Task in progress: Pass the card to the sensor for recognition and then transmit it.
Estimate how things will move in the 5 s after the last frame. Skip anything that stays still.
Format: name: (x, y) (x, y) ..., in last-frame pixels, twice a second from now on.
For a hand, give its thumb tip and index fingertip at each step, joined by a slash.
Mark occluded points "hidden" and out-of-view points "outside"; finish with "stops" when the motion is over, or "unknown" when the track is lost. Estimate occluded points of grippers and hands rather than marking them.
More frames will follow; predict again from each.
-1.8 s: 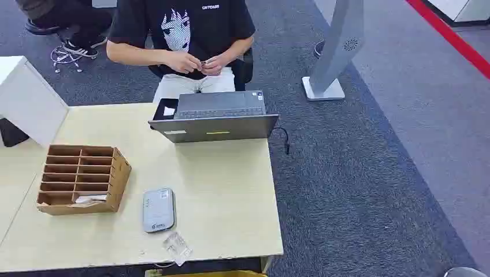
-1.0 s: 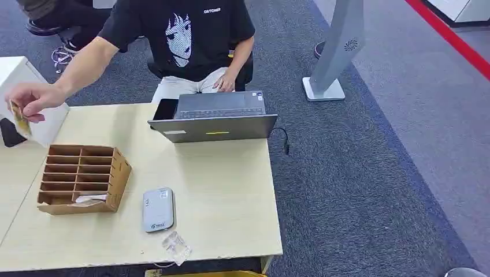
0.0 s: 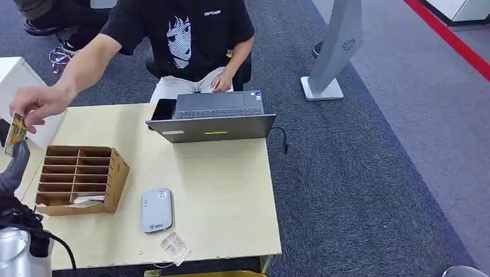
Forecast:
gold patterned card: (15, 134) (3, 132) (47, 150) (91, 167) (128, 185) (141, 201) (148, 214) (111, 186) (78, 155) (68, 135) (57, 116)
robot hand: (22, 142)/(2, 142) (2, 148)/(0, 139) (44, 162)/(39, 153) (86, 175)/(78, 167) (122, 189)/(112, 181) (135, 203)/(126, 195) (142, 216)/(134, 209) (106, 189)/(97, 182) (71, 163)/(59, 157) (54, 155)/(39, 150) (36, 146)/(19, 143)
human hand on the left: (27, 122)/(14, 113) (14, 125)/(2, 119) (44, 124)/(35, 120) (75, 122)/(67, 122) (99, 120)/(93, 123) (98, 120)/(93, 123) (97, 119)/(92, 123) (97, 119)/(92, 122) (92, 116)/(86, 119) (78, 111)/(70, 112) (65, 105)/(54, 105)
human hand on the right: (211, 85)/(214, 91) (211, 85)/(214, 91) (207, 83)/(209, 89) (202, 81)/(203, 87) (198, 80)/(198, 85) (200, 81)/(200, 86) (205, 77)/(205, 84) (210, 78)/(208, 84) (213, 79)/(210, 85) stops

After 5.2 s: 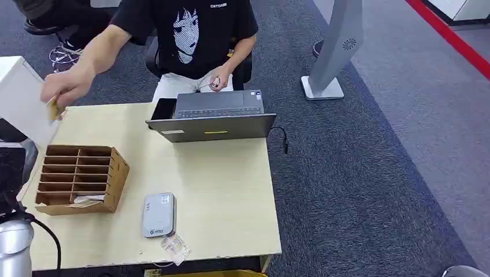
gold patterned card: (53, 109) (200, 66) (203, 71) (208, 81) stops
robot hand: (29, 142)/(11, 140) (56, 153)/(27, 99) (30, 176)/(34, 112) (17, 243)/(32, 182) (16, 252)/(17, 187) (18, 240)/(17, 176) (23, 229)/(22, 166) (44, 219)/(43, 164) (62, 211)/(61, 164) (68, 213)/(68, 168) (73, 211)/(75, 172)
human hand on the left: (60, 103)/(47, 102) (194, 65)/(193, 70) (187, 75)/(183, 82) (146, 104)/(133, 113) (149, 108)/(135, 114) (159, 104)/(142, 112) (167, 101)/(149, 111) (165, 102)/(149, 111) (161, 105)/(148, 112) (152, 112)/(145, 116) (152, 111)/(146, 116)
human hand on the right: (211, 80)/(212, 87) (201, 70)/(196, 75) (201, 66)/(198, 74) (204, 71)/(201, 81) stops
bystander's hand: outside (84, 17)/(85, 22) (79, 38)/(78, 44) (78, 37)/(77, 43) (81, 36)/(80, 43) stops

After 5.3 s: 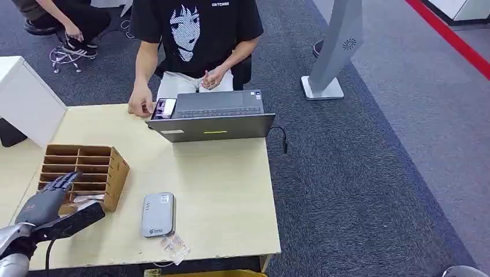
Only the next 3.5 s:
tan card: hidden hidden (75, 201) (52, 188) (28, 162) (7, 139) (11, 133) (32, 106)
robot hand: (77, 210)/(80, 174) (79, 206)/(85, 188) (77, 205)/(78, 195) (50, 190)/(46, 179) (24, 167)/(20, 155) (2, 148)/(0, 135) (0, 152)/(0, 135) outside
human hand on the left: (152, 111)/(146, 116) (152, 112)/(147, 116) (153, 112)/(148, 116) (152, 112)/(147, 116) (77, 119)/(79, 129) (3, 129)/(11, 143) (8, 131)/(15, 138) (22, 104)/(28, 111)
human hand on the right: (207, 73)/(203, 83) (207, 73)/(204, 83) (207, 73)/(204, 83) (207, 74)/(204, 83) (212, 77)/(207, 83) (217, 79)/(210, 84) (215, 78)/(210, 85) (214, 77)/(209, 84)

